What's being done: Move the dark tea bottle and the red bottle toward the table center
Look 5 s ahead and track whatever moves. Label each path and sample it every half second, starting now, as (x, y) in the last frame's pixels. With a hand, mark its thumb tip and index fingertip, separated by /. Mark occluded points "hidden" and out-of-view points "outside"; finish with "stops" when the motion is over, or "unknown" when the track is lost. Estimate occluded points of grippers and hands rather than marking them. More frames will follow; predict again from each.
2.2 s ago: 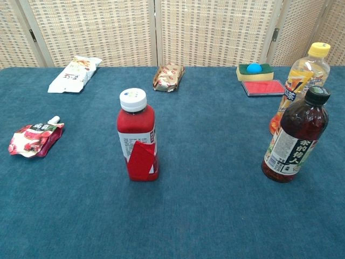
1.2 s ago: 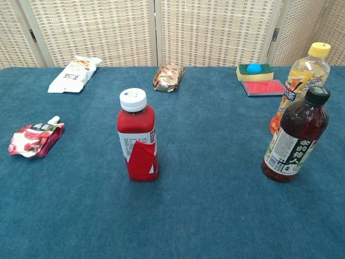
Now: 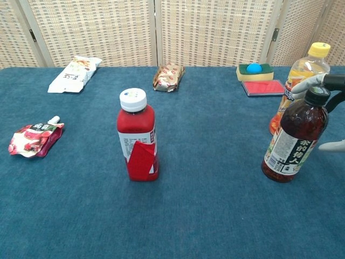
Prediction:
dark tea bottle with black cap: (295, 137) (295, 136) (286, 125) (267, 111) (240, 103) (232, 102) (230, 103) stops
right robot hand: (320, 148)/(292, 91) (305, 150)/(282, 96) (288, 140)/(271, 94) (266, 124)/(256, 88) (239, 115)/(234, 77) (230, 112)/(226, 77) (227, 113)/(224, 78) (229, 110)/(225, 65) (233, 103)/(227, 43) (244, 86)/(232, 14) (260, 72)/(243, 0)

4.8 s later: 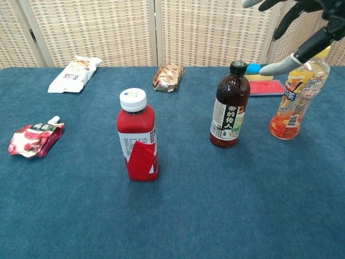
left robot hand: outside outside outside (9, 157)/(29, 93) (51, 157)/(74, 96) (83, 155)/(102, 97) (105, 155)/(122, 98) (122, 156)/(135, 103) (139, 154)/(144, 108) (145, 150)/(145, 109) (149, 144)/(146, 104)

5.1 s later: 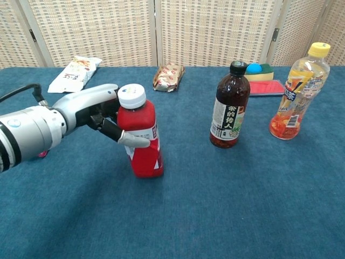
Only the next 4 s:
red bottle with white cap: (140, 132) (146, 115) (154, 108) stops
left robot hand: (149, 143)/(146, 103) (155, 126)/(153, 86) (163, 120)/(162, 82) (163, 119)/(163, 83) (164, 119)/(163, 84) (162, 118)/(162, 81) (150, 118)/(155, 75) (109, 120)/(117, 72) (73, 122)/(85, 70)

